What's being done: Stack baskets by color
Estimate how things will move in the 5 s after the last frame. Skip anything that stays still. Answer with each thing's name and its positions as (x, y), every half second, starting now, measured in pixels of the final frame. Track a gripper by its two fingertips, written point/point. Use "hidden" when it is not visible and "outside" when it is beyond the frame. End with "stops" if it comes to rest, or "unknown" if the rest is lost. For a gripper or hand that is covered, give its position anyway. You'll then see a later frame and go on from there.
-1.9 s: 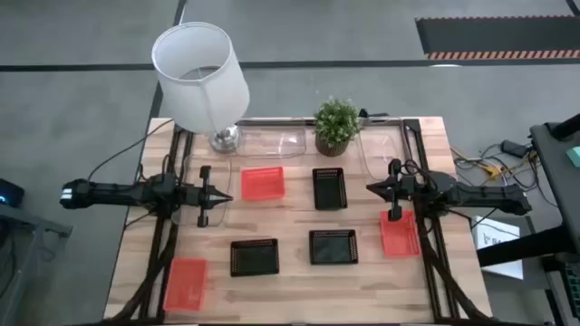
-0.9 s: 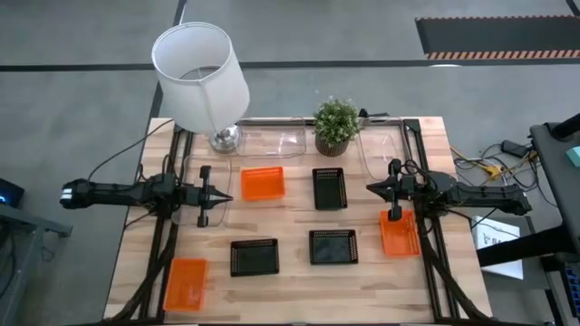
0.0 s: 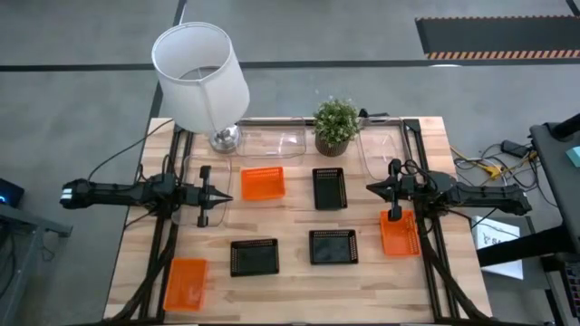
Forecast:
robot's left gripper: (234, 200)/(234, 200) (233, 203)/(233, 203) (219, 191)/(219, 191) (204, 178)/(204, 178) (223, 170)/(223, 170) (273, 181)/(273, 181) (276, 205)/(276, 205) (273, 208)/(273, 208) (270, 190)/(271, 200) (268, 190)/(269, 198) (265, 194)/(265, 196)
robot's right gripper: (364, 189)/(364, 189) (364, 188)/(364, 188) (365, 184)/(365, 184) (374, 176)/(374, 176) (371, 176)/(371, 175) (361, 172)/(361, 172) (365, 169)/(365, 169) (367, 167)/(367, 167) (361, 166)/(361, 166) stops

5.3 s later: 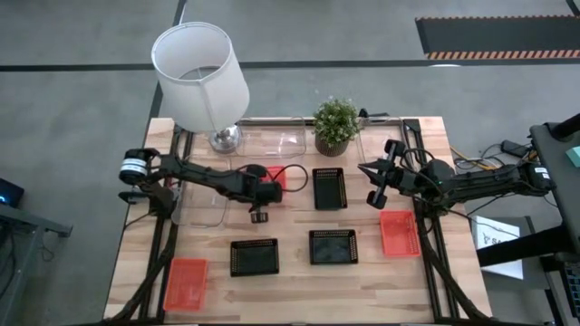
orange plastic basket: (265, 182) (279, 184) (296, 199) (278, 239) (224, 288) (173, 293) (175, 289) (176, 287) (177, 286) (179, 285) (184, 283)
robot's left gripper: (267, 196)/(267, 196) (283, 201)/(283, 201) (297, 219)/(297, 219) (288, 244)/(288, 244) (220, 314)/(220, 314) (187, 301)/(187, 301) (193, 297)/(193, 297) (192, 290)/(192, 290) (195, 287)/(195, 287) (196, 288)/(196, 288) (202, 288)/(204, 289)

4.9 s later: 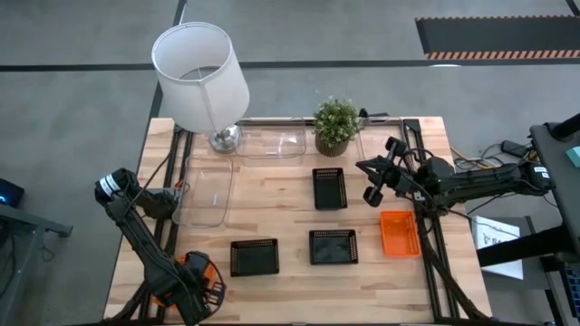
orange plastic basket: (183, 283) (189, 281) (189, 282) (190, 281) (192, 278) (195, 273) (198, 268) stops
orange plastic basket: (187, 284) (189, 283) (189, 283) (190, 282) (192, 279) (195, 273) (198, 269) stops
robot's left gripper: (200, 288)/(201, 288) (203, 285)/(211, 288) (196, 297)/(205, 301) (200, 293)/(205, 295) (203, 287)/(204, 287) (209, 278)/(209, 278) (217, 276)/(224, 280) (269, 258)/(269, 263) (273, 245)/(273, 245) (266, 232)/(266, 232) (249, 218)/(249, 218)
robot's right gripper: (356, 163)/(356, 163) (356, 163)/(356, 163) (355, 164)/(355, 164) (355, 164)/(355, 164) (355, 164)/(355, 164) (353, 165)/(353, 165) (345, 178)/(345, 178) (349, 192)/(349, 192) (349, 192)/(349, 192) (348, 188)/(348, 188) (348, 184)/(348, 184)

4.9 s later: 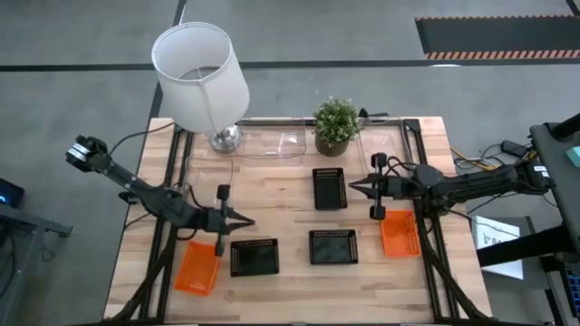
clear plastic bin: (383, 149) (383, 149) (383, 149) (384, 149) (385, 149) (386, 149) (387, 149) (387, 147) (388, 145) (391, 139) (395, 113)
robot's left gripper: (253, 221)/(253, 221) (236, 199)/(236, 199) (229, 191)/(229, 191) (230, 191)/(230, 191) (228, 189)/(228, 189) stops
robot's right gripper: (349, 184)/(349, 184) (346, 170)/(346, 170) (377, 173)/(377, 173) (374, 178)/(378, 175) (357, 177)/(365, 171) (358, 158)/(367, 152) (358, 160)/(366, 155) (356, 159)/(360, 157) (359, 157)/(359, 157) (366, 149)/(366, 149) (374, 125)/(374, 125)

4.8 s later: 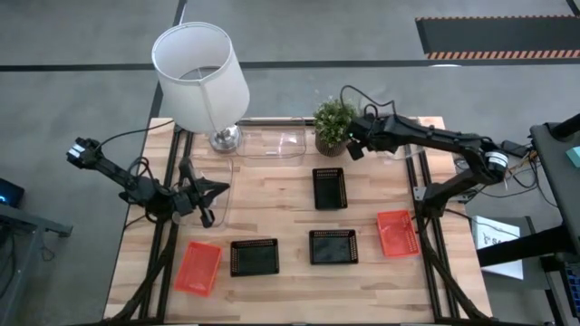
clear plastic bin: (394, 127) (397, 93) (380, 80) (345, 94) (298, 126) (279, 141) (271, 145) (272, 141) stops
robot's left gripper: (229, 185)/(229, 185) (230, 185)/(230, 185) (230, 185)/(230, 185) (230, 185)/(230, 185) (231, 186)/(231, 186) (221, 176)/(221, 176) (214, 170)/(214, 170) stops
robot's right gripper: (372, 136)/(372, 136) (381, 107)/(381, 107) (371, 92)/(371, 92) (342, 118)/(342, 118) (308, 158)/(308, 158) (292, 165)/(292, 165) (282, 168)/(282, 168) (280, 153)/(280, 153) (278, 144)/(278, 144) (275, 147)/(275, 147) (275, 149)/(275, 149)

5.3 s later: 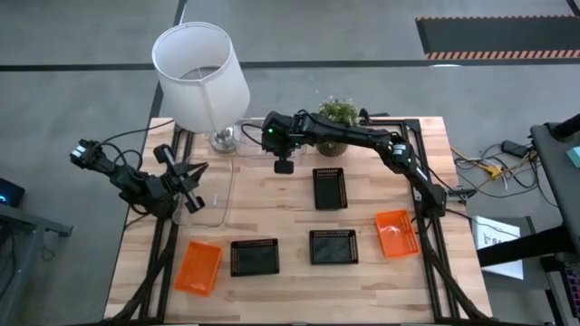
robot's left gripper: (214, 168)/(214, 168) (214, 169)/(214, 169) (215, 169)/(215, 169) (223, 175)/(223, 175) (245, 195)/(245, 195) (259, 204)/(259, 204) (261, 198)/(261, 198) (262, 191)/(262, 191) (262, 185)/(262, 185) stops
robot's right gripper: (275, 149)/(275, 149) (275, 149)/(275, 148) (281, 150)/(281, 143) (300, 172)/(300, 170) (327, 189)/(327, 188) (328, 208)/(328, 207) (329, 216)/(328, 212) (340, 234)/(338, 223) (330, 241)/(327, 231) (328, 239)/(327, 229) (328, 234)/(327, 227)

